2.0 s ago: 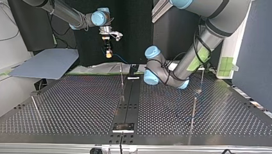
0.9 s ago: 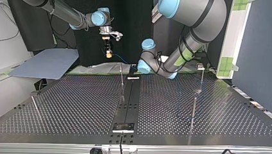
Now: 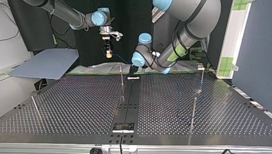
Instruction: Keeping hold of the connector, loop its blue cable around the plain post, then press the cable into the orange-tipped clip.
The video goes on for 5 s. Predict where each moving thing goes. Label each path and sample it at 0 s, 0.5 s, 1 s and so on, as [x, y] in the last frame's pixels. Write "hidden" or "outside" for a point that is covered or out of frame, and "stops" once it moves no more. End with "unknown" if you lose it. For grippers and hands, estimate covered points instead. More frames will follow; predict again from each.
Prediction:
robot's left gripper: [144, 69] [136, 68] [137, 66] [136, 65] [135, 67] [133, 69] [133, 68] [133, 68] [132, 67] [133, 68] [134, 70]

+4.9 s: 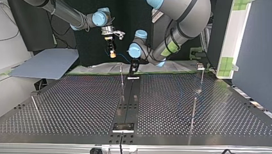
robot's right gripper: [114, 55] [112, 55] [109, 56] [106, 58] [105, 58] [104, 60] [102, 61] stops

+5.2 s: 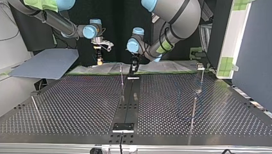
robot's left gripper: [134, 68] [134, 67] [134, 57] [134, 52] [130, 56] [131, 56] [132, 56] [132, 56] [133, 57] [135, 57] [139, 57]
robot's right gripper: [101, 62] [101, 62] [101, 62] [102, 62] [102, 62] [103, 62] [104, 61] [106, 59] [110, 58] stops

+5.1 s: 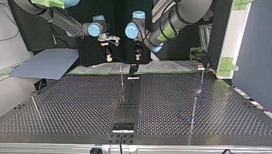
robot's left gripper: [139, 58] [130, 60] [130, 60] [131, 60] [133, 58] [136, 59] [135, 63] [136, 63] [134, 70] [142, 73] [142, 71]
robot's right gripper: [110, 59] [110, 59] [110, 59] [110, 59] [110, 58] [112, 56] [115, 54] stops

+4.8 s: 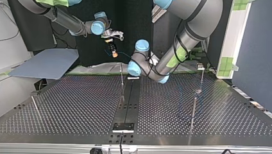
blue cable with connector: [174, 84] [174, 84] [174, 84] [174, 84] [174, 83] [174, 83] [175, 82] [175, 80] [176, 79] stops
robot's left gripper: [141, 73] [138, 67] [140, 65] [140, 62] [138, 63] [137, 64] [137, 62] [139, 59] [141, 57] stops

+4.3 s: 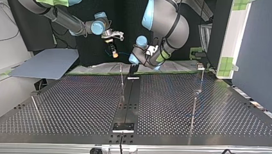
blue cable with connector: [177, 78] [177, 78] [177, 78] [176, 78] [174, 77] [172, 76] [171, 75] [169, 75] [167, 76] [167, 80] [167, 82]
robot's left gripper: [142, 55] [142, 55] [141, 56] [144, 58] [144, 61] [141, 61] [138, 53] [138, 49] [136, 56] [135, 62] [133, 68]
robot's right gripper: [115, 55] [116, 55] [116, 54] [115, 55] [110, 55] [108, 55] [104, 57] [102, 60] [100, 62] [97, 63] [94, 65]

